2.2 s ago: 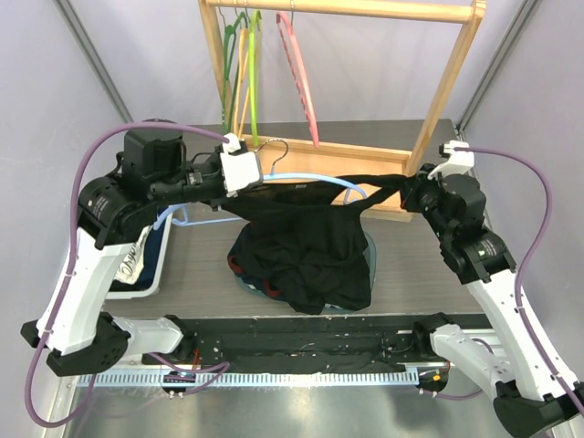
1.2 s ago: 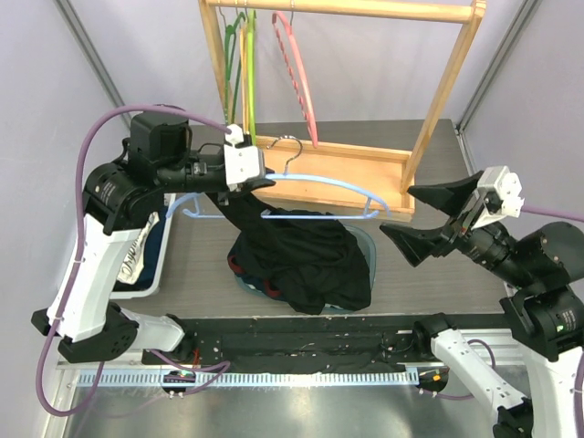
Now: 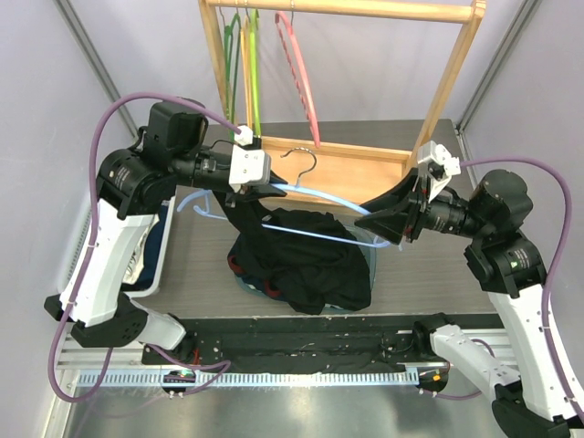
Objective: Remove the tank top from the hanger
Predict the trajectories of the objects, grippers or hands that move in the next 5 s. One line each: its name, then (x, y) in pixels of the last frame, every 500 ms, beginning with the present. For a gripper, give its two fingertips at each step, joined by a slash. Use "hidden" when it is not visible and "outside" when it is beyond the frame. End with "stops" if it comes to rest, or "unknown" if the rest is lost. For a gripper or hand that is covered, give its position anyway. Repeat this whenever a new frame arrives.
black tank top: (297, 253) (298, 250) (298, 246) (298, 244) (297, 242) (294, 236) (297, 243) (300, 253) (301, 258) (302, 263) (306, 264)
light blue hanger: (290, 206) (300, 204) (320, 197) (327, 191) (331, 194) (344, 204) (389, 195) (415, 169) (407, 142) (401, 114) (393, 100)
robot's left gripper: (287, 188)/(287, 193) (287, 155)/(291, 181) (229, 150)/(250, 191) (250, 177)/(267, 205) (262, 180)/(265, 184) (242, 155)/(242, 155) (240, 168)/(241, 168) (287, 195)/(287, 196) (298, 239)/(298, 240) (289, 236)/(292, 247) (282, 248)/(287, 262)
robot's right gripper: (356, 218)/(359, 207) (362, 210)/(363, 207) (375, 206)/(377, 203) (375, 204)/(377, 201) (375, 205)/(377, 202) (380, 211)/(382, 209) (447, 226)/(451, 224) (457, 184)/(461, 184) (421, 154)/(425, 153) (429, 123)/(433, 122) (415, 106)/(419, 105)

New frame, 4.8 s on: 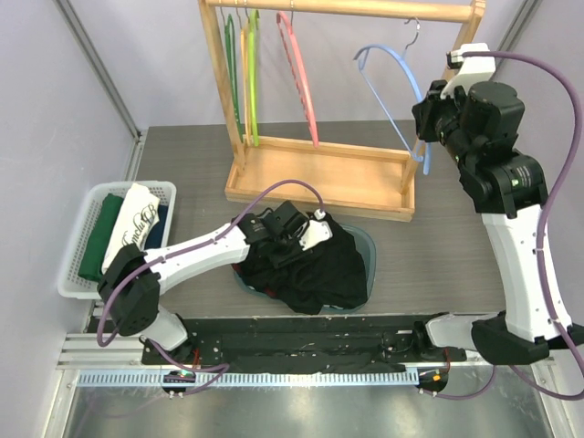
light blue hanger: (396, 100) (390, 100) (386, 90) (385, 70) (384, 67) (380, 64) (373, 70) (377, 68) (381, 66) (385, 67) (387, 69)
robot's left gripper: (281, 248)/(286, 261) (283, 244)/(290, 261) (281, 241)/(291, 273) (284, 241)/(292, 273) (270, 223)/(276, 261) (249, 166)/(267, 213) (218, 111)/(257, 150) (226, 117)/(263, 149) (220, 116)/(259, 145) (207, 123)/(247, 149) (188, 163)/(226, 182)
robot's right gripper: (419, 108)/(424, 108) (414, 105)/(418, 104) (414, 99)/(418, 99) (415, 77)/(419, 76) (411, 74)/(415, 74) (404, 72)/(409, 72) (392, 88)/(395, 88) (395, 86)/(399, 85) (384, 91)/(394, 89) (391, 125)/(431, 123) (428, 167)/(470, 168)

